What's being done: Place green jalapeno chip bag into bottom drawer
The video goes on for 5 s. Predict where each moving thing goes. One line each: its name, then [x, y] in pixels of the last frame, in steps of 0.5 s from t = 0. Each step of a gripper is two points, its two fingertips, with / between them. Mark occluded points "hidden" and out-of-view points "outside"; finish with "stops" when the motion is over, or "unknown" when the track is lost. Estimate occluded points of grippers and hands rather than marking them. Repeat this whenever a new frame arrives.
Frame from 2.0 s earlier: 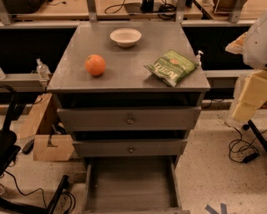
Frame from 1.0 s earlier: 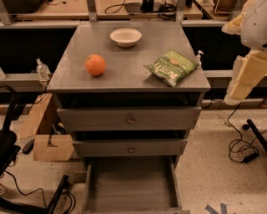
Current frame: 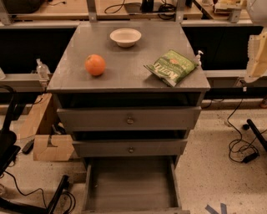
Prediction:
green jalapeno chip bag: [172, 68] [172, 68] [172, 68] [172, 68] [172, 68] [172, 68] [171, 69] [172, 69] [171, 64] [171, 63] [178, 59]
robot gripper: [215, 8]/[249, 80] [211, 8]/[243, 81] [194, 14]/[220, 77] [178, 22]/[200, 73] [169, 29]/[191, 75] [162, 39]/[185, 79] [160, 54]/[180, 83] [165, 61]/[179, 79] [166, 60]/[174, 70] [167, 60]/[174, 69] [174, 55]/[181, 66]

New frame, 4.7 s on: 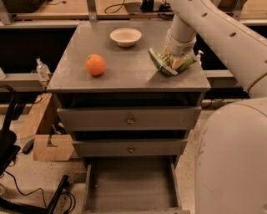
green jalapeno chip bag: [171, 62] [182, 58] [185, 68] [185, 86] [185, 104] [184, 106] [183, 119] [185, 140] [186, 154] [181, 159] [175, 163]
robot gripper: [167, 60]/[174, 69] [177, 53]/[185, 64] [182, 63]/[190, 76] [184, 80]/[192, 95] [186, 97]/[194, 115] [185, 98]/[192, 116] [185, 112]/[191, 129] [187, 134]/[191, 149] [188, 149]/[191, 163] [182, 153]/[185, 167] [177, 158]/[179, 171]

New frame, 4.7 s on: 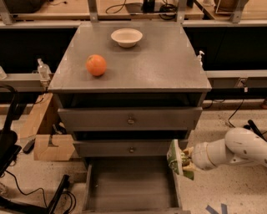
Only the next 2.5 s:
green jalapeno chip bag: [179, 160] [174, 165] [168, 169] [163, 173] [158, 176] [153, 178]
robot gripper: [180, 155]/[183, 168] [175, 160]/[177, 172] [169, 165]/[171, 176] [164, 169]/[165, 179] [159, 171]/[160, 181] [154, 173]/[154, 183]

